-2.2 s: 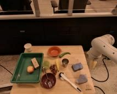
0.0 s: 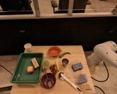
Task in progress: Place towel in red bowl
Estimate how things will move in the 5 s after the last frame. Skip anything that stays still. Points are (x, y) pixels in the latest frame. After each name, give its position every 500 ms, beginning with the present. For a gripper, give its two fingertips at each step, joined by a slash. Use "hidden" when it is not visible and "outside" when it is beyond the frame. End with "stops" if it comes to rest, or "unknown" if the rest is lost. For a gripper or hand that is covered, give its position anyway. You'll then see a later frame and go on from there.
robot's right gripper: (93, 74)/(89, 60) (93, 78)/(88, 64) (92, 80)/(88, 66) (91, 83)/(87, 68) (89, 85)/(85, 71) (88, 86)/(84, 72) (88, 87)/(84, 73) (88, 88)/(85, 74) (88, 89)/(85, 75) (88, 89)/(85, 75) (87, 89)/(84, 75)

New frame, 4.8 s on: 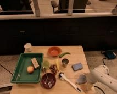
blue-gray towel: (82, 79) (82, 79) (82, 79) (82, 80) (81, 82) (83, 80) (84, 77) (82, 74) (80, 72) (78, 69) (76, 66)
robot's right gripper: (88, 89)/(84, 75) (87, 89)/(82, 75) (86, 88)/(81, 76) (84, 83)/(83, 80) (84, 82)/(84, 81) (86, 79)/(86, 78) (87, 77)/(87, 76) (87, 74)/(87, 73) (86, 71)/(85, 71) (83, 67)/(83, 66) (79, 62)/(78, 62)

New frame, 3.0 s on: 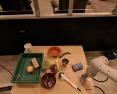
blue-gray towel: (84, 77) (82, 74) (80, 72) (78, 69) (76, 66) (73, 63) (71, 61) (69, 58) (67, 55) (65, 52) (63, 50)
robot's right gripper: (87, 77)/(87, 76) (87, 74)/(87, 73) (86, 71)/(85, 71) (83, 67)/(83, 66) (79, 62)/(78, 62) (76, 60)/(76, 59) (72, 56)/(72, 55) (70, 53)/(70, 52) (68, 51)/(68, 50) (67, 50)/(67, 49) (66, 49)/(65, 48)

